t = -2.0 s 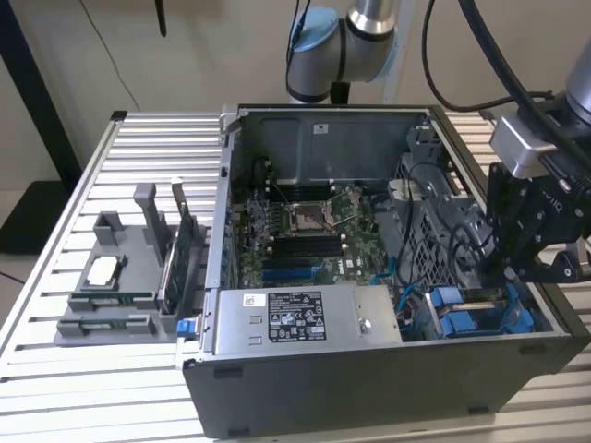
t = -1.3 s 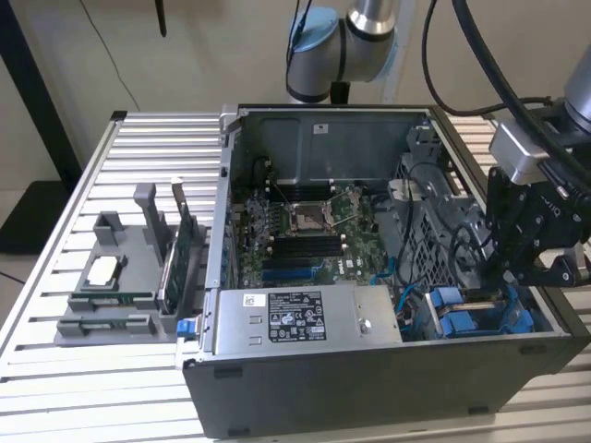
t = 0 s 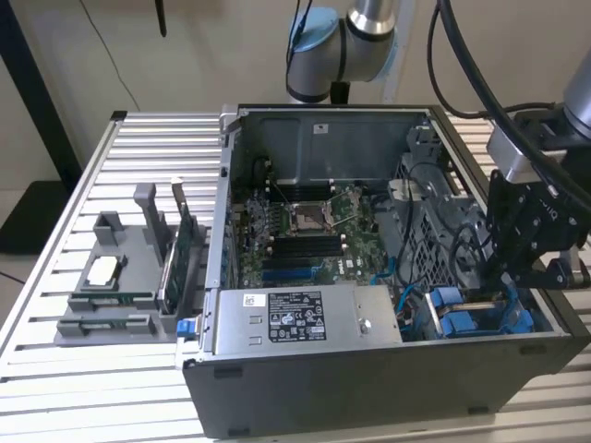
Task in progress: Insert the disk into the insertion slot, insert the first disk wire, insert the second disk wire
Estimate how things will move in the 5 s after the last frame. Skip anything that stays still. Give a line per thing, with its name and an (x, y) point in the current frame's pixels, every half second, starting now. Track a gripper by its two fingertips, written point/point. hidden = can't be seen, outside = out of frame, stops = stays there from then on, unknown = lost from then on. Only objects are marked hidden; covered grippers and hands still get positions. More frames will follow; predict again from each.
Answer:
black robot gripper: (480, 277)/(490, 289) (480, 277)/(490, 289) (480, 277)/(490, 289) (480, 277)/(490, 289) (480, 278)/(490, 290) (479, 280)/(490, 292) (480, 280)/(490, 292) (482, 276)/(492, 288) (486, 270)/(497, 283) (492, 262)/(504, 278) (493, 259)/(505, 276)

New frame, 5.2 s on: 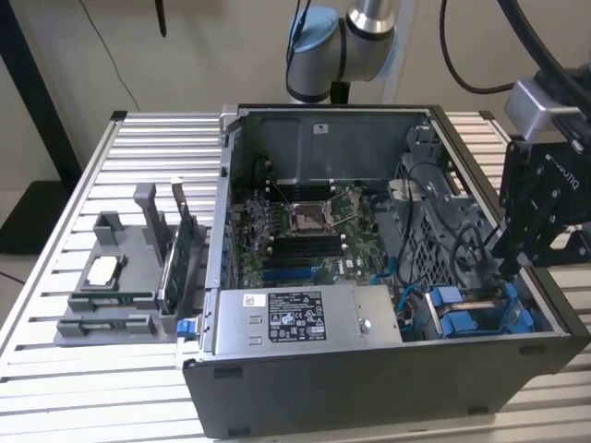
black robot gripper: (494, 258)/(506, 275) (494, 258)/(506, 275) (494, 258)/(506, 275) (496, 255)/(508, 272) (498, 251)/(511, 268) (500, 247)/(513, 264) (501, 244)/(515, 260) (503, 240)/(517, 256) (505, 236)/(519, 253) (507, 234)/(522, 250) (508, 232)/(523, 247)

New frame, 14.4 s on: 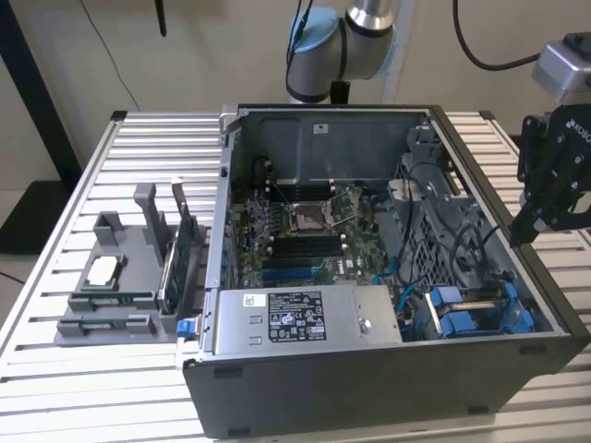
black robot gripper: (510, 232)/(517, 245) (510, 232)/(517, 245) (510, 233)/(517, 246) (511, 234)/(517, 246) (510, 232)/(517, 245) (510, 231)/(516, 244) (510, 230)/(516, 243) (507, 227)/(514, 240) (505, 225)/(511, 238) (501, 222)/(508, 236) (495, 220)/(501, 235)

